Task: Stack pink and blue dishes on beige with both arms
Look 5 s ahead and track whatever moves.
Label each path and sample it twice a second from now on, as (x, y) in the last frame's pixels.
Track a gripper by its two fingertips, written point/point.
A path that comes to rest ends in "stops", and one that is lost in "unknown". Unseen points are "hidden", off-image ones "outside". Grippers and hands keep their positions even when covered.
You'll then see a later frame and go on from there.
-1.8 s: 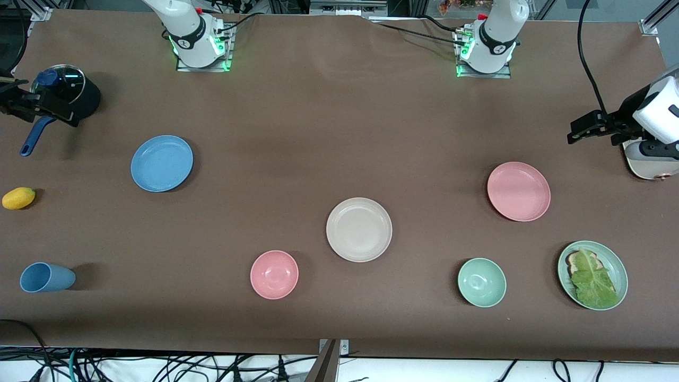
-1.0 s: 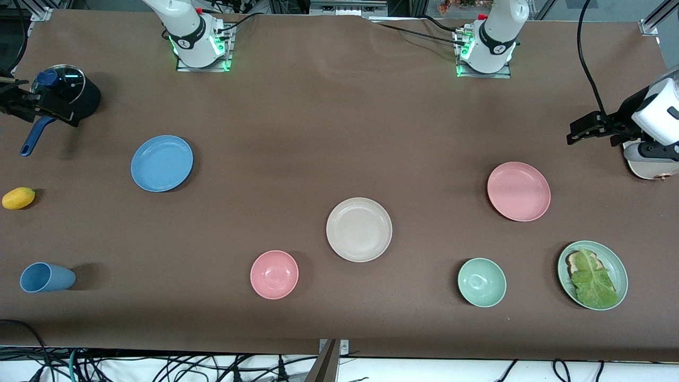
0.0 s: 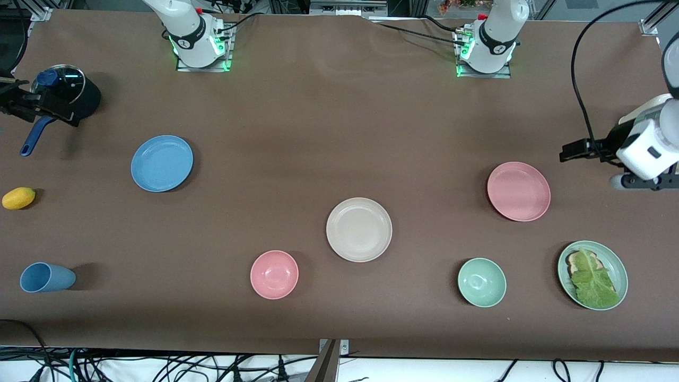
robot's left gripper: (562, 157)/(599, 157) (548, 171)/(581, 171) (566, 183)/(590, 187) (563, 189)/(584, 195) (560, 193)/(576, 199) (556, 197)/(570, 201) (554, 199)/(567, 202) (545, 202)/(558, 204) (542, 200)/(555, 202) (539, 199)/(549, 201) (541, 200)/(542, 200)

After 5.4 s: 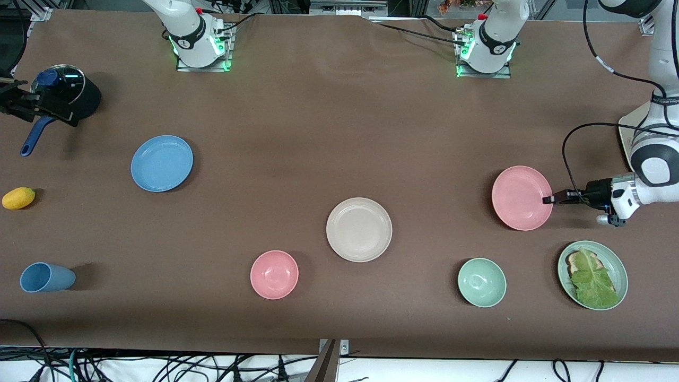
pink plate: (522, 197) (513, 198) (491, 200) (462, 203) (429, 210) (397, 217) (372, 220) (359, 224) (356, 229) stops
robot's left gripper: (544, 201)/(545, 201) (543, 204)/(544, 204) (523, 205)/(525, 205) (494, 205)/(495, 206) (463, 209)/(464, 209) (423, 215)/(425, 215) (398, 216)/(400, 216) (386, 217)/(388, 217) (384, 222)/(386, 222) (379, 226)/(394, 224) (384, 230)/(412, 225)

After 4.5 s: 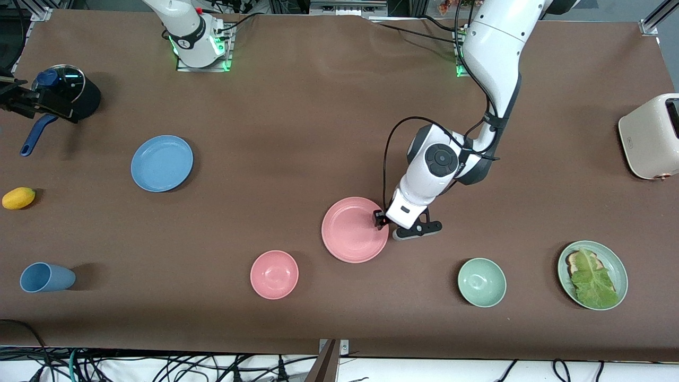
robot's left gripper: (379, 226)/(395, 224) (385, 230)/(413, 225) (398, 231)/(426, 228) (422, 233)/(452, 233) (452, 234)/(483, 237) (487, 230)/(518, 237) (511, 221)/(543, 230) (534, 204)/(566, 213) (554, 183)/(588, 192) (570, 175)/(605, 184) (584, 148)/(618, 158)
robot's right gripper: (35, 115)/(76, 120) (35, 115)/(76, 120) (35, 115)/(76, 120) (35, 115)/(76, 120) (35, 115)/(76, 120) (34, 115)/(74, 120) (25, 114)/(63, 121) (64, 144)/(96, 152) (106, 163)/(132, 164) (117, 164)/(136, 164) (132, 166)/(140, 166)

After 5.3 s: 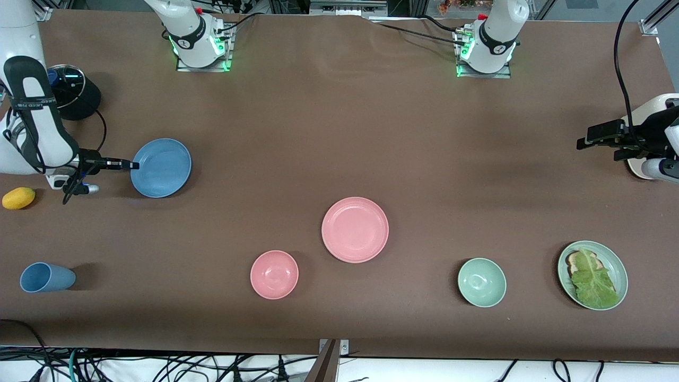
blue plate: (160, 168) (162, 171) (215, 193) (293, 228) (346, 235) (356, 231) (352, 228) stops
robot's left gripper: (579, 145)/(613, 156) (567, 139)/(605, 148) (575, 131)/(617, 136) (572, 126)/(613, 128) (573, 120)/(615, 124) (573, 119)/(615, 125) (562, 120)/(603, 126) (558, 119)/(598, 125) stops
robot's right gripper: (136, 166)/(137, 166) (136, 171)/(136, 171) (183, 193)/(184, 192) (264, 215)/(265, 215) (328, 219)/(329, 220) (325, 214)/(327, 214) (301, 209)/(317, 215) (202, 201)/(235, 206) (103, 179)/(142, 181) (50, 159)/(92, 162) (46, 132)/(87, 134)

